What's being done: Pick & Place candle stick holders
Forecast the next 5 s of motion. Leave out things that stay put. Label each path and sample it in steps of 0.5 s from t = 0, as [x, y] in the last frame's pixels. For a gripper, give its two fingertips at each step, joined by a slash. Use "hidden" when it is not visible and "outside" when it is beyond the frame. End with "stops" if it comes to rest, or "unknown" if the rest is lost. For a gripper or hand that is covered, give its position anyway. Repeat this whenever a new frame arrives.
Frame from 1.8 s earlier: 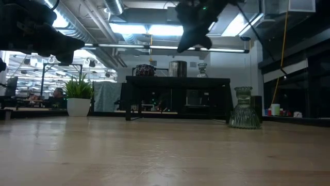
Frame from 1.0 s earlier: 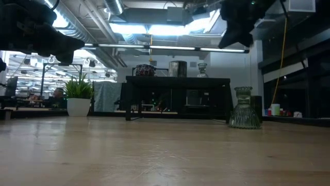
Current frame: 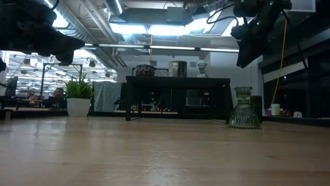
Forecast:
robot's right gripper: [238, 67]/[242, 69] [251, 72]/[256, 73] [258, 75]/[260, 75] [258, 75]/[258, 74] [260, 71]/[259, 71] [257, 74]/[260, 74] [252, 74]/[258, 72] [242, 70]/[254, 71] [237, 73]/[253, 75] [237, 74]/[255, 76] [235, 82]/[255, 84]

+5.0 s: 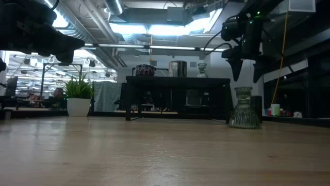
robot's right gripper: [235, 82]/[255, 84] [236, 86]/[255, 87] [237, 86]/[255, 86] [236, 90]/[255, 90] [238, 92]/[257, 91] [232, 82]/[252, 84] [236, 83]/[257, 86] [238, 84]/[253, 87] [240, 80]/[260, 83] [242, 85]/[266, 88] [242, 93]/[266, 94]

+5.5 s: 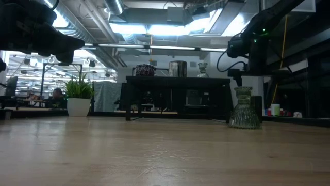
ribbed silver cylindrical candle holder: [252, 110] [245, 110] [242, 110] [242, 110] [250, 110] [250, 110] [252, 105] [253, 88] [249, 67] [230, 54] [212, 59]
robot's right gripper: [241, 99]/[266, 101] [233, 98]/[258, 102] [229, 96]/[252, 101] [229, 100]/[253, 105] [235, 103]/[259, 106] [236, 103]/[259, 105] [238, 99]/[261, 102] [243, 83]/[266, 86] [237, 60]/[258, 65] [223, 43]/[239, 51] [203, 49]/[219, 57]

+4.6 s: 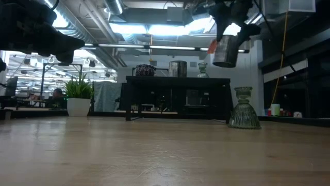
ribbed silver cylindrical candle holder: [226, 51] [208, 61] [206, 63] [204, 64] [203, 65] [202, 65] [202, 65] [202, 65] [195, 65] [189, 65] [185, 65]
robot's right gripper: [218, 42]/[235, 50] [200, 51]/[215, 59] [195, 55]/[210, 62] [194, 54]/[210, 62] [192, 43]/[208, 53] [211, 45]/[223, 50] [215, 46]/[220, 49] [226, 60]/[226, 60] [209, 64]/[209, 64] [204, 62]/[204, 62] [197, 65]/[197, 65]

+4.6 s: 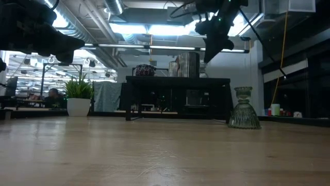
ribbed silver cylindrical candle holder: [188, 65] [185, 65] [181, 65] [178, 65] stops
green ribbed glass candlestick holder: [244, 108] [244, 108] [244, 108] [244, 108] [244, 108] [244, 108] [244, 108] [244, 108] [244, 108] [244, 108] [241, 99]
robot's right gripper: [205, 63]/[205, 63] [193, 63]/[194, 63] [196, 59]/[196, 59] [204, 45]/[204, 45] [205, 55]/[205, 55] [221, 63]/[221, 63] [232, 70]/[230, 76] [245, 86]/[240, 92] [242, 94]/[238, 99] [240, 94]/[237, 98] [239, 92]/[237, 95]

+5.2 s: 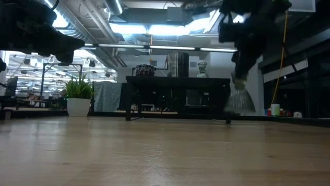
green ribbed glass candlestick holder: [239, 94] [228, 67] [217, 57] [208, 67] [207, 68] stops
robot's right gripper: [236, 79]/[234, 83] [222, 43]/[224, 49] [213, 46]/[217, 50] [204, 58]/[209, 60] [201, 62]/[207, 63] [201, 62]/[206, 63] [200, 61]/[207, 64] [201, 44]/[210, 50] [215, 21]/[217, 32] [261, 13]/[250, 31] outside/[299, 36]

